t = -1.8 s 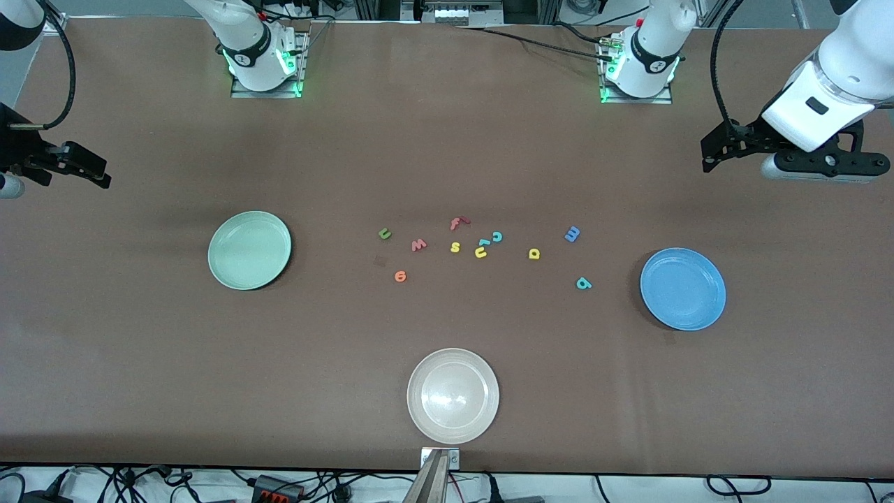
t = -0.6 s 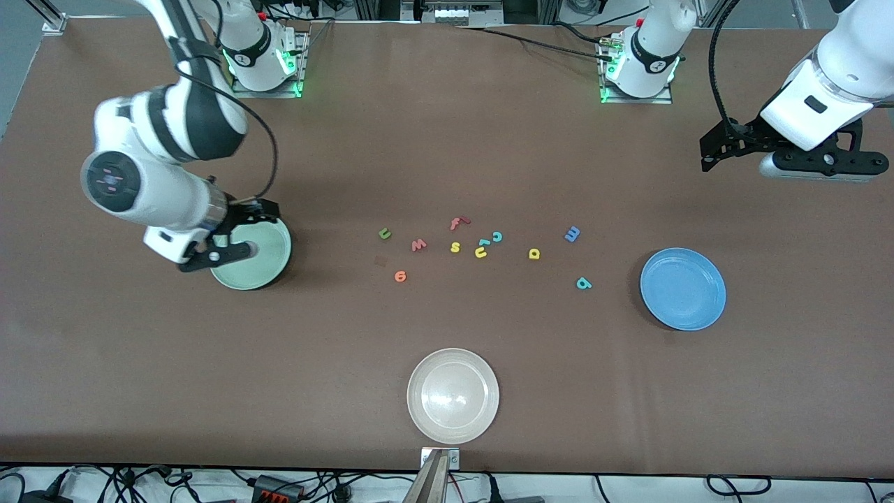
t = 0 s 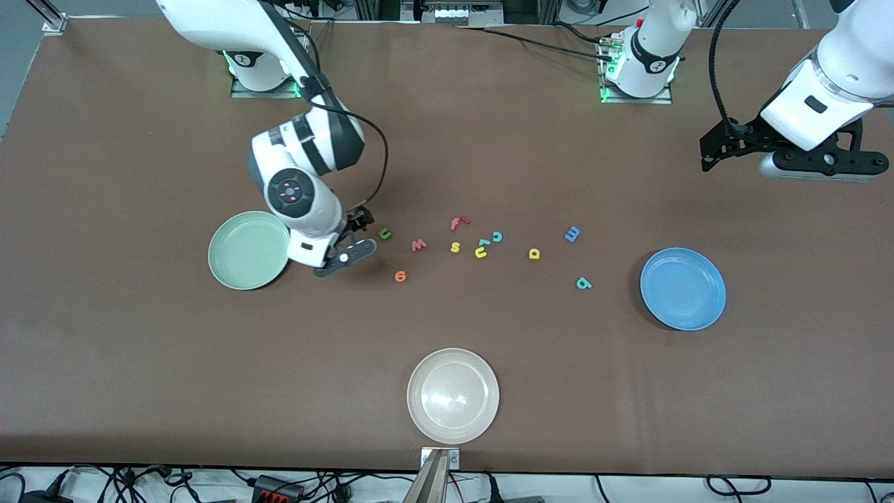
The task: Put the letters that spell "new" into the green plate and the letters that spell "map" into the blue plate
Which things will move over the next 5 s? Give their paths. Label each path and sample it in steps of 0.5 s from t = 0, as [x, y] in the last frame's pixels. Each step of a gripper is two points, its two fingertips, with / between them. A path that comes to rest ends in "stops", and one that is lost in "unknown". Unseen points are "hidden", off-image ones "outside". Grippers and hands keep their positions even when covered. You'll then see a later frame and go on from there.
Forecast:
green letter n: [384, 233] hidden hidden hidden hidden hidden hidden hidden hidden hidden [256, 251]
robot's left gripper: [705, 167]/[761, 170] [703, 164]/[759, 162] [696, 162]/[752, 161] [696, 162]/[752, 161] [696, 162]/[752, 161] [696, 162]/[752, 161] [696, 162]/[752, 161] [696, 162]/[752, 161] [696, 162]/[752, 161] [696, 163]/[752, 161] [671, 171]/[724, 170]
robot's right gripper: [326, 246]/[361, 229] [352, 249]/[383, 232] [370, 246]/[395, 234] [373, 242]/[394, 232] [373, 241]/[392, 232] [378, 238]/[387, 234] [315, 242]/[326, 239] [243, 250]/[255, 249] [243, 253]/[260, 252] [237, 277]/[278, 272] [298, 272]/[338, 271]

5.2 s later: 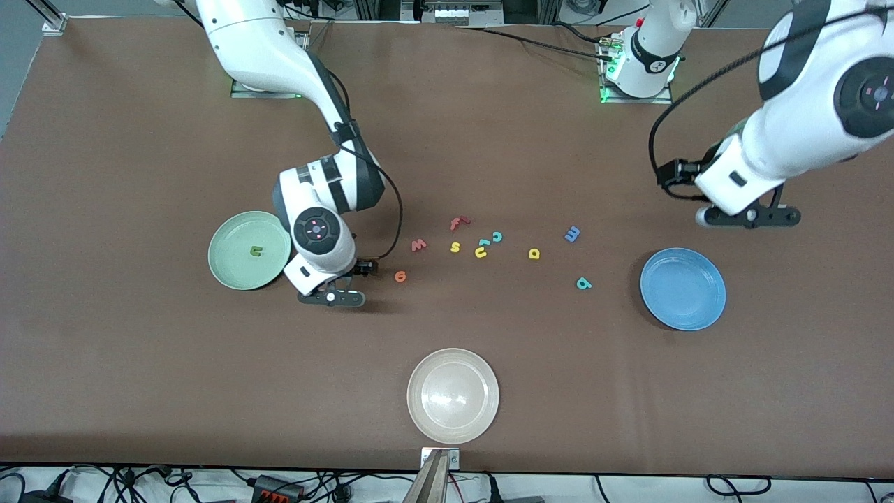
orange letter e: [400, 277] hidden hidden hidden hidden hidden hidden hidden hidden hidden [268, 253]
robot's left gripper: [665, 183]/[717, 183] [617, 248]/[663, 244] [599, 283]/[635, 268] [581, 291]/[611, 276] [568, 286]/[592, 276] [571, 285]/[590, 278] [576, 285]/[585, 281] [604, 284]/[615, 283] [650, 281]/[661, 282] [663, 279]/[674, 280] [650, 281]/[677, 284]
robot's right gripper: [323, 271]/[362, 273] [357, 279]/[394, 282] [377, 274]/[406, 277] [384, 273]/[407, 275] [390, 274]/[411, 275] [392, 274]/[409, 275] [389, 277]/[400, 278] [321, 265]/[333, 266] [264, 235]/[275, 235] [260, 238]/[272, 238] [253, 244]/[278, 245]

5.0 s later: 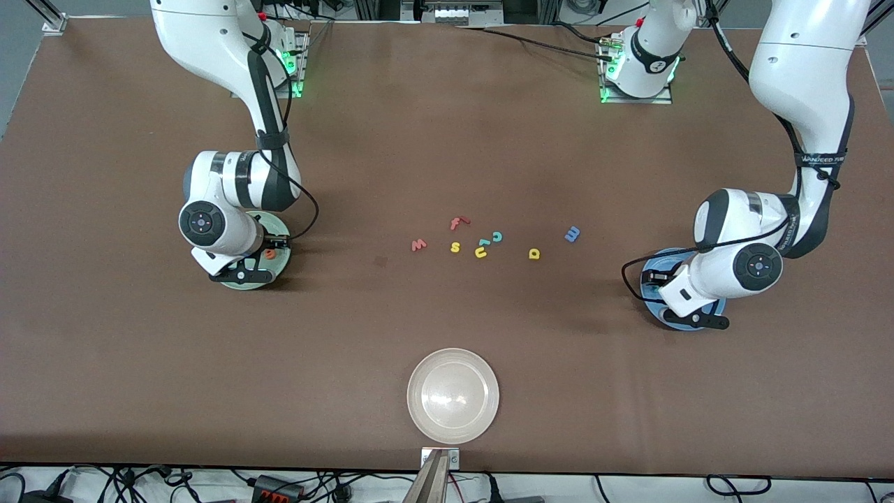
robot's left gripper: [649, 281]/[678, 285] [628, 276]/[667, 284] [622, 270]/[660, 284] [623, 273]/[661, 288] [613, 251]/[647, 271] [605, 247]/[638, 268] [605, 248]/[638, 269] [599, 245]/[632, 267] [577, 226]/[607, 250] [559, 215]/[585, 238] [565, 219]/[581, 234]
robot's right gripper: [253, 244]/[279, 245] [302, 237]/[339, 245] [347, 228]/[384, 220] [364, 240]/[393, 215] [381, 251]/[389, 215] [399, 257]/[402, 222] [414, 259]/[413, 227] [422, 256]/[419, 229] [423, 256]/[419, 229] [422, 255]/[419, 232] [417, 247]/[416, 237]

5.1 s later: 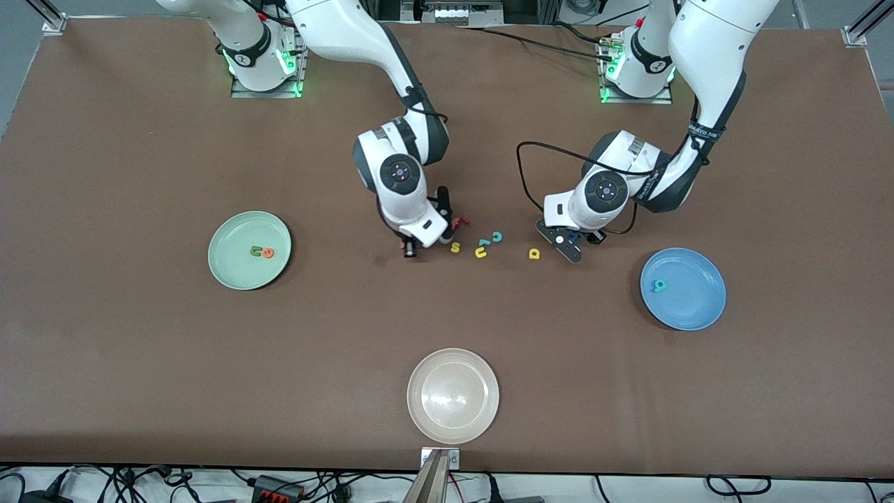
robot's left gripper: [564, 219]/[580, 234] [563, 222]/[577, 235] [563, 224]/[577, 236] [561, 223]/[578, 238] [562, 226]/[573, 235] [569, 229]/[577, 235] [622, 249]/[632, 256] [650, 259]/[660, 266] [685, 278]/[694, 285] [680, 279]/[690, 287] [665, 264]/[695, 290]
robot's right gripper: [410, 248]/[409, 238] [327, 258]/[330, 248] [231, 253]/[239, 243] [217, 250]/[226, 242] [221, 251]/[231, 245] [227, 254]/[238, 249] [222, 265]/[245, 254] [204, 264]/[240, 250] [212, 265]/[248, 253] [220, 261]/[259, 257] [188, 245]/[233, 246]

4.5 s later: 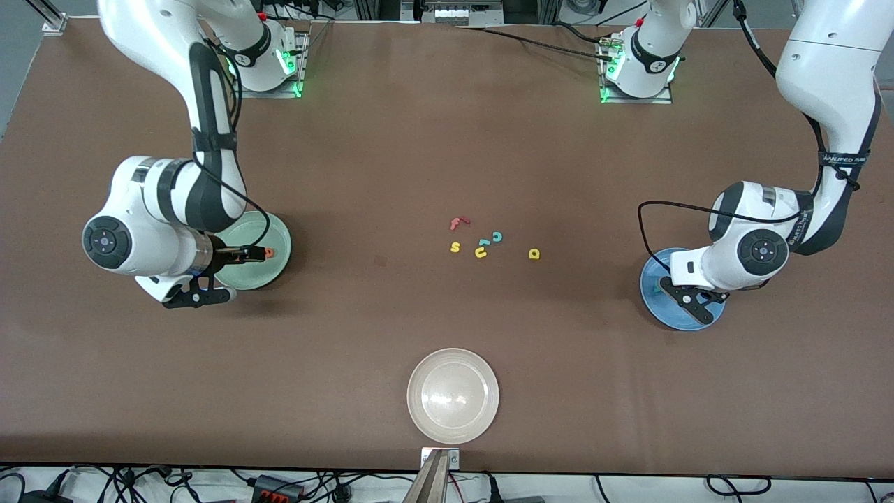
robot's left gripper: [680, 279]/[690, 287] [667, 265]/[696, 291] [634, 255]/[670, 278] [588, 246]/[626, 261] [529, 237]/[566, 243] [524, 236]/[549, 242] [527, 246]/[547, 251] [528, 249]/[537, 251] [537, 257]/[547, 259] [596, 273]/[607, 276] [650, 269]/[661, 273]
robot's right gripper: [220, 261]/[259, 257] [193, 247]/[238, 248] [114, 219]/[166, 223] [15, 185]/[73, 194] [4, 177]/[64, 182] [15, 181]/[73, 187] [21, 184]/[79, 189] [21, 184]/[79, 189] [21, 185]/[78, 190] [28, 186]/[86, 191] [32, 182]/[88, 186]

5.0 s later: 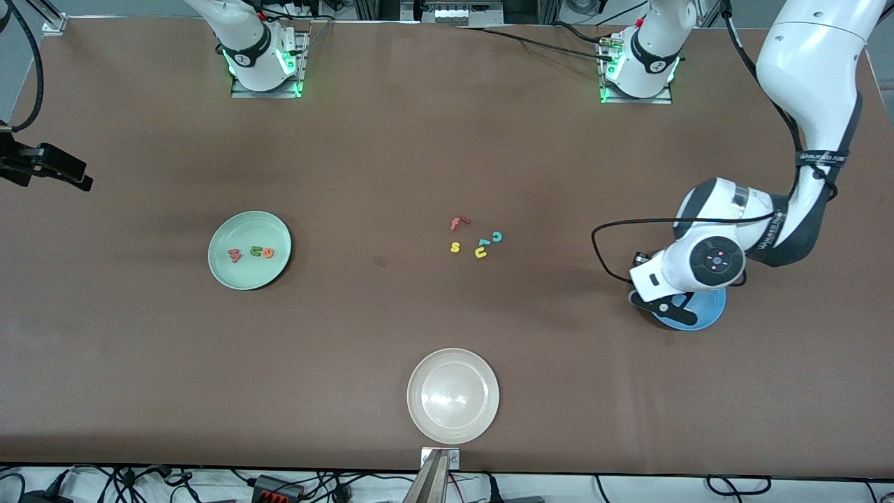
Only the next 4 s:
robot's left gripper: [652, 269]/[663, 273] [664, 272]/[675, 276] [687, 278]/[697, 282] [678, 278]/[703, 291] [673, 270]/[716, 288] [681, 247]/[732, 265] [713, 214]/[766, 219] [726, 180]/[779, 179] [727, 172]/[782, 178]
robot's right gripper: [32, 182]/[89, 186] [39, 164]/[95, 168] [45, 167]/[100, 171] [46, 169]/[101, 172] [43, 168]/[99, 171] [42, 167]/[98, 170] [46, 164]/[101, 166] stops

